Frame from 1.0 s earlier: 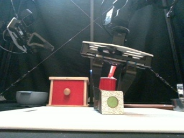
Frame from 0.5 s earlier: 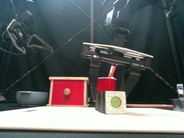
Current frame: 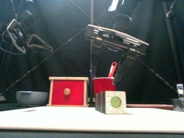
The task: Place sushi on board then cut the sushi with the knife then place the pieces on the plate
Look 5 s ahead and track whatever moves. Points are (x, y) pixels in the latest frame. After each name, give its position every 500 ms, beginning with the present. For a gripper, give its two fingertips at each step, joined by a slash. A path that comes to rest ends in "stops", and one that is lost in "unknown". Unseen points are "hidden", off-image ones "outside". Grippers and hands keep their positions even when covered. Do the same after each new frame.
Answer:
robot's left gripper: (49, 48)/(49, 48) (49, 48)/(49, 47) (50, 48)/(50, 48) (52, 48)/(52, 48) (52, 49)/(52, 49) (52, 49)/(52, 49) (52, 50)/(52, 50) (52, 50)/(52, 50) (52, 51)/(52, 50) (51, 52)/(51, 52) (50, 53)/(50, 52)
robot's right gripper: (90, 66)/(111, 74) (95, 36)/(108, 51) (109, 40)/(115, 53) (111, 42)/(114, 54) (110, 33)/(111, 43) (109, 36)/(110, 46) (113, 44)/(114, 54) (109, 48)/(110, 58) (107, 54)/(108, 64) (109, 59)/(110, 69) (109, 62)/(110, 72)

